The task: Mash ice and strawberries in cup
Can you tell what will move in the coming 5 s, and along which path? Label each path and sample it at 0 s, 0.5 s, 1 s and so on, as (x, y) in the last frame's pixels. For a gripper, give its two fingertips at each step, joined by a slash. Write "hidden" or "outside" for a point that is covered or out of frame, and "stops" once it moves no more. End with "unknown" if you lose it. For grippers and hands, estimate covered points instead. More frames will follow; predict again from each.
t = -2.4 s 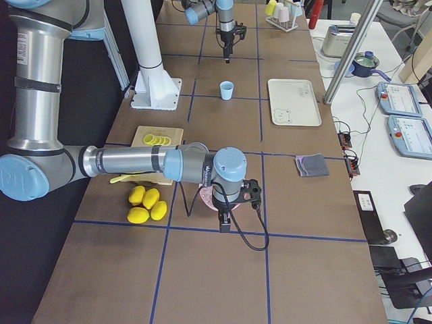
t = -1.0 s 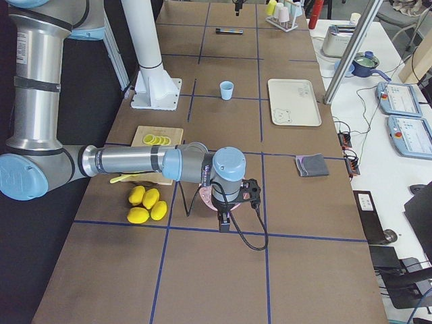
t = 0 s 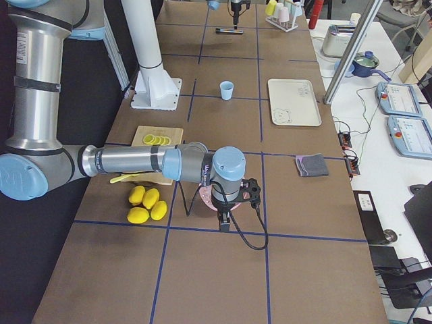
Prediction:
steel muddler with black tip: (229, 31) (229, 31) (229, 31) (231, 31) (233, 31) (239, 29) (248, 29) (244, 47) (239, 55) (235, 63) (230, 70)
robot's left gripper: (237, 26)/(235, 32) (235, 30)/(233, 36) (234, 31)/(233, 36) (234, 32)/(233, 36) (235, 34)/(235, 36) (242, 32)/(241, 33) (255, 30)/(252, 31) (250, 47)/(246, 47) (241, 58)/(236, 59) (239, 61)/(234, 62) (232, 67)/(228, 69)

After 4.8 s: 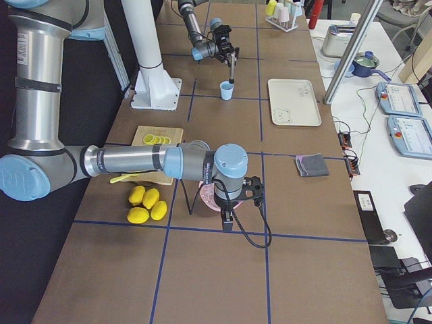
steel muddler with black tip: (232, 68) (227, 74) (227, 75) (226, 76) (229, 71) (233, 62) (236, 52) (237, 41) (238, 31) (237, 24) (236, 18)
robot's left gripper: (235, 65)/(230, 67) (230, 69)/(225, 70) (227, 75)/(222, 76) (227, 75)/(222, 77) (234, 65)/(229, 66) (239, 58)/(235, 59) (243, 58)/(239, 60) (241, 48)/(238, 51) (245, 34)/(242, 36) (245, 22)/(244, 24) (242, 19)/(241, 21)

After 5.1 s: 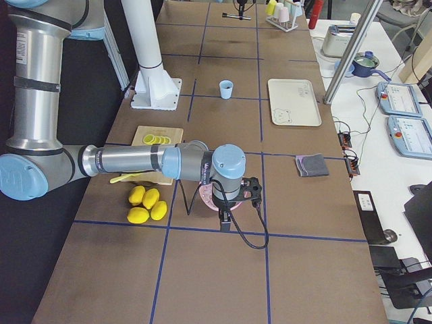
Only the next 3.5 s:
steel muddler with black tip: (236, 17) (237, 23) (237, 26) (236, 29) stops
robot's left gripper: (241, 19)/(241, 22) (242, 25)/(242, 27) (240, 30)/(240, 33) (238, 29)/(237, 35) (241, 16)/(238, 22) outside/(241, 3) outside outside

